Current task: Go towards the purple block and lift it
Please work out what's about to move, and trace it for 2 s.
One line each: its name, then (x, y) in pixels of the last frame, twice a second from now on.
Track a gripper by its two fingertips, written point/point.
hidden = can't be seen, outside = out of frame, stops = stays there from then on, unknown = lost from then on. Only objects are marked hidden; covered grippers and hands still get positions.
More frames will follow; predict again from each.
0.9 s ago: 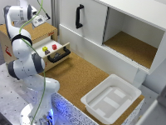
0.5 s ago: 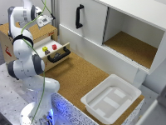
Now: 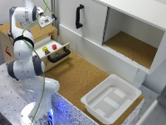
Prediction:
gripper: (41, 26)/(32, 31) (41, 27)/(32, 32) (44, 35)/(36, 39) (48, 43)/(41, 48) (50, 47)/(44, 52)

